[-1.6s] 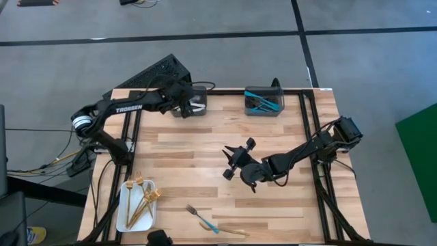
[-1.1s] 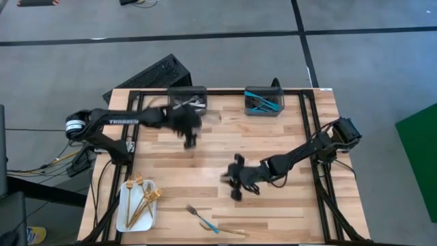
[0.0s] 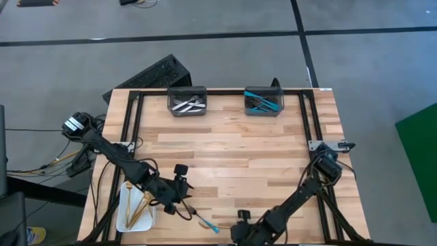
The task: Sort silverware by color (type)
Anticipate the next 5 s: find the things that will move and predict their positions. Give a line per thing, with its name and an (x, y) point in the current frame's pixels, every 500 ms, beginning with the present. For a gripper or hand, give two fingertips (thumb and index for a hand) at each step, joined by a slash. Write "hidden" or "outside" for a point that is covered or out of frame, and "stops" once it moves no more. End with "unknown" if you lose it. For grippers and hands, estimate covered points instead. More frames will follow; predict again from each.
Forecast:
blue-handled fork: (203, 219) (203, 218) (204, 218) (205, 218) (207, 206) (206, 168) (206, 165) (205, 162) stops
gold fork: (224, 230) (223, 229) (223, 229) (222, 228) (222, 214) (222, 171) (223, 162) (225, 153) (204, 152) (169, 162) (141, 194)
robot's left gripper: (194, 189)/(192, 195) (195, 186)/(194, 192) (195, 185)/(194, 191) (194, 182)/(193, 188) (194, 181)/(193, 188) (193, 167)/(194, 173) (212, 150)/(213, 156) (222, 142)/(222, 148) (215, 148)/(215, 148) (166, 173)/(166, 174) (145, 185)/(145, 186)
robot's right gripper: (234, 241)/(233, 232) (232, 224)/(232, 220) (227, 220)/(227, 212) (229, 225)/(228, 218) (227, 214)/(227, 213) (227, 165)/(227, 164) (225, 151)/(225, 150) (223, 152)/(224, 152) (222, 157)/(225, 151) (215, 160)/(218, 153) (212, 159)/(213, 152)

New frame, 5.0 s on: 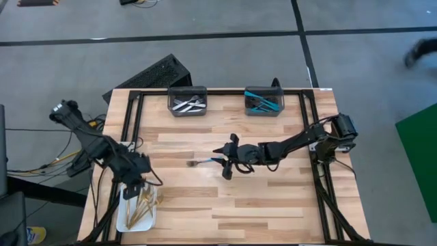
blue-handled fork: (205, 161) (205, 161) (205, 161) (217, 152) (247, 121) (263, 104) stops
robot's left gripper: (145, 185)/(145, 186) (142, 184)/(143, 188) (150, 172)/(152, 180) (167, 168)/(167, 178) (174, 155)/(175, 165) (181, 146)/(181, 157) (181, 132)/(185, 142) (177, 133)/(179, 142) (165, 127)/(167, 134) (165, 131)/(166, 136) (161, 128)/(163, 133)
robot's right gripper: (212, 159)/(213, 152) (200, 168)/(201, 161) (202, 166)/(203, 159) (214, 159)/(214, 159) (245, 125)/(245, 124) (258, 104)/(259, 103) (257, 102)/(261, 96) (246, 133)/(246, 127) (268, 137)/(268, 131) (272, 142)/(272, 137) (275, 144)/(274, 139)

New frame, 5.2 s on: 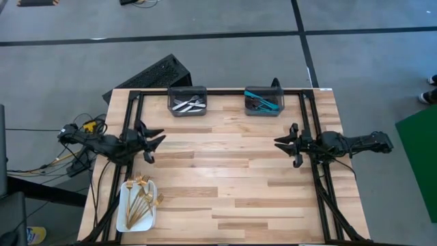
human hand: outside outside outside outside outside outside outside (1, 243)/(8, 241) (1, 234)/(13, 233) stops

